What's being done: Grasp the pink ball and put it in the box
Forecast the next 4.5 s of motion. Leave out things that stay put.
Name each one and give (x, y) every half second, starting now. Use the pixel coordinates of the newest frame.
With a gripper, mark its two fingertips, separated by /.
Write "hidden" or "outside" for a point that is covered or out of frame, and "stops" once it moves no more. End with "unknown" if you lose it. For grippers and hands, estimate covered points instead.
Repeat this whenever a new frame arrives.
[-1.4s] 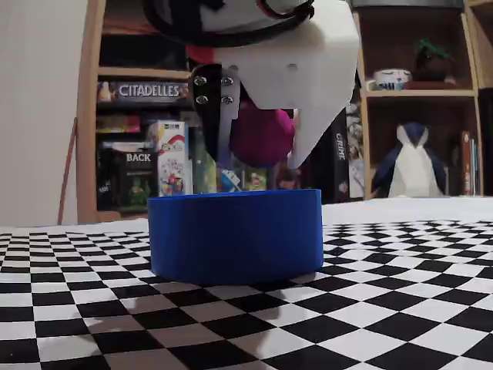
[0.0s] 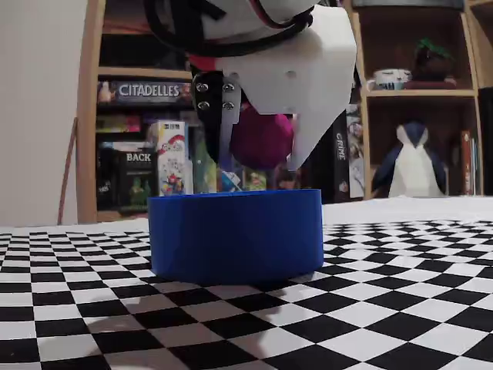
robot gripper: (226, 170)/(293, 170) (218, 119)/(289, 131) (210, 68)/(285, 92) (202, 17)/(281, 54) (258, 25)/(275, 39) (274, 67)/(277, 79) (279, 117)/(280, 133) (281, 158)/(282, 178) (282, 197)/(284, 220) (283, 235)/(286, 263)

